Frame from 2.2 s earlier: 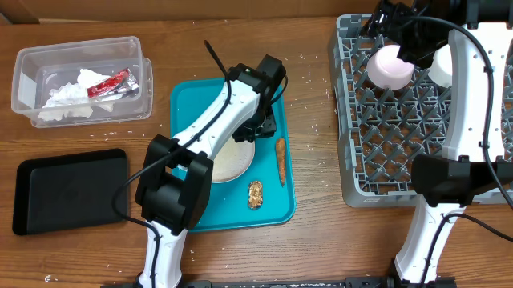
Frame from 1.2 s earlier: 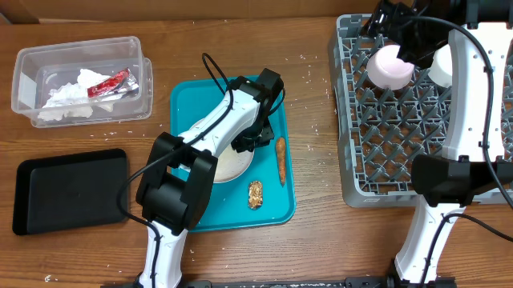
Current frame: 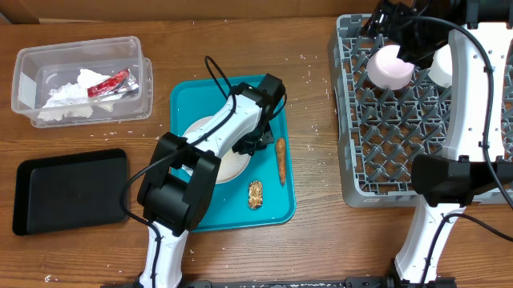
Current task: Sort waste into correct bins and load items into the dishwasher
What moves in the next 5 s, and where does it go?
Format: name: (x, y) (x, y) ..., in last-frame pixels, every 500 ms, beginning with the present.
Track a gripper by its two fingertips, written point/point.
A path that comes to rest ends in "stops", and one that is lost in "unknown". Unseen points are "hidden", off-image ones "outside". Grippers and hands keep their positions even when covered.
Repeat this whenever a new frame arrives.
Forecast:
pale pink plate: (216, 150) (206, 152) (196, 154) (169, 144) (144, 144) (119, 152) (95, 161) (88, 164) (87, 164) (80, 161) (72, 157)
white rice: (219, 154) (205, 158) (192, 162) (166, 155) hidden hidden hidden hidden (85, 183) (83, 185) (82, 187)
robot's left gripper: (245, 149)/(251, 148) (241, 155)/(241, 155) (228, 150)/(228, 150) (214, 144)/(214, 144) (165, 128)/(165, 128) (130, 134)/(130, 133) (113, 133)/(113, 133) (102, 129)/(103, 129) (86, 129)/(86, 129) (72, 127)/(72, 127) (56, 128)/(56, 127)

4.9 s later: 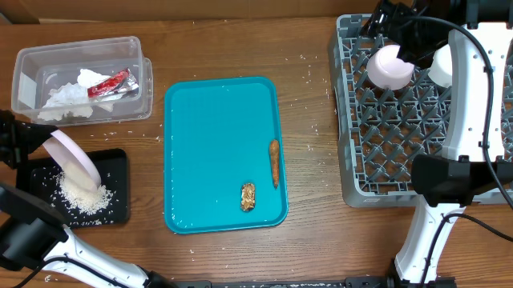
pale pink plate: (72, 158) (71, 150) (67, 152) (63, 150) (59, 148) (106, 133) (166, 114) (220, 113) (213, 122) (210, 125) (210, 125)
robot's left gripper: (57, 129)/(57, 128) (48, 121)/(48, 121) (45, 124)/(45, 124) (34, 130)/(34, 129) (27, 125)/(26, 125) (57, 113)/(57, 112) (195, 90)/(195, 90) (253, 111)/(253, 111) (241, 117)/(247, 117) (212, 100)/(228, 101) (122, 80)/(160, 57)

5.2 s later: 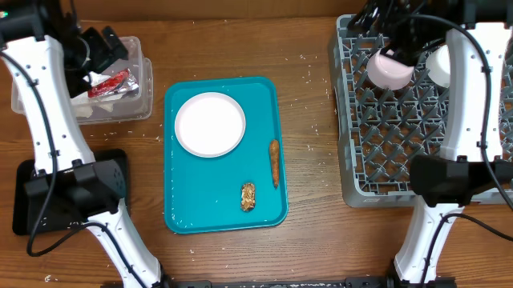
robot's left gripper: (94, 86)/(128, 58) (87, 87)/(120, 59) (86, 86)/(121, 59) (86, 86)/(121, 59) (86, 87)/(120, 59) (86, 87)/(120, 59) (87, 86)/(121, 59) (103, 82)/(134, 54) (99, 82)/(138, 61) (93, 83)/(133, 62) (93, 83)/(133, 62)
robot's right gripper: (345, 31)/(376, 53) (246, 128)/(287, 127) (233, 193)/(271, 180) (231, 198)/(268, 193) (234, 202)/(269, 199) (241, 203)/(263, 201) (242, 206)/(269, 204) (211, 164)/(250, 161) (236, 98)/(266, 106) (232, 110)/(259, 113) (233, 123)/(257, 123)

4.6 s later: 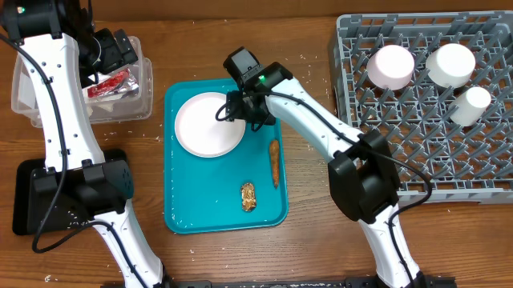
pale pink plate: (210, 125) (210, 125) (210, 125) (215, 111) (264, 83) (341, 48) (383, 25) (370, 30) (359, 42) stops
robot's left gripper: (93, 83)/(133, 62) (93, 83)/(133, 62) (93, 83)/(133, 62) (93, 83)/(133, 62) (93, 83)/(133, 62) (92, 83)/(132, 62) (92, 83)/(132, 62) (92, 83)/(132, 62) (92, 82)/(132, 61) (97, 82)/(136, 61) (164, 67)/(198, 50)
robot's right gripper: (233, 116)/(259, 118) (234, 125)/(256, 125) (239, 131)/(255, 131) (249, 124)/(249, 124) (312, 61)/(312, 61) (417, 33)/(417, 33) (437, 24)/(437, 24) (412, 32)/(412, 32) (388, 38)/(394, 39) (345, 26)/(388, 36) outside/(442, 21)

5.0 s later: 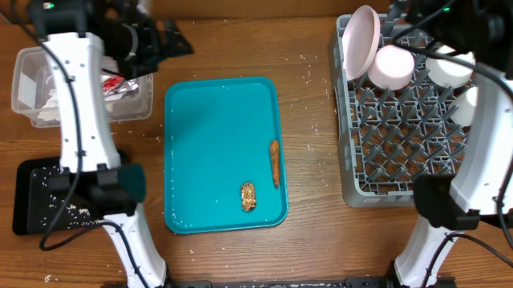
brown granola piece: (248, 197) (248, 197) (248, 197) (248, 197) (248, 197) (244, 192) (227, 163) (147, 147) (100, 173) (95, 198) (95, 201)
robot's left gripper: (164, 67)/(198, 50) (213, 125)/(261, 127) (217, 193)/(259, 185) (227, 197)/(264, 184) (231, 201)/(260, 191) (242, 200)/(250, 197) (223, 167)/(232, 163) (146, 143)/(155, 135) (87, 183)/(93, 172) (82, 202)/(95, 178) (105, 140)/(122, 116)
robot's right gripper: outside/(442, 21) outside/(495, 22) stops

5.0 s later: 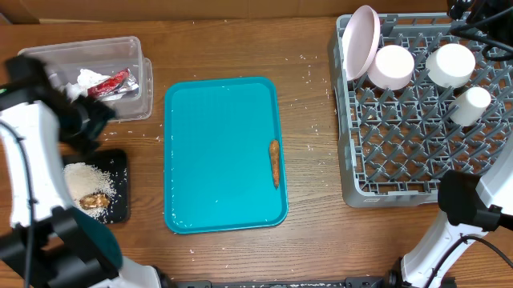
small carrot: (274, 163) (274, 163) (274, 163) (274, 163) (275, 162) (270, 164) (251, 163) (162, 143) (101, 139) (85, 162) (77, 175)
robot's left gripper: (105, 140)/(122, 116) (238, 126)/(263, 119) (268, 161)/(287, 160) (260, 159)/(276, 157) (262, 154)/(279, 154) (263, 159)/(274, 159) (248, 161)/(255, 160) (173, 122)/(180, 118) (73, 148)/(78, 142) (64, 170)/(67, 164) (67, 181)/(70, 174)

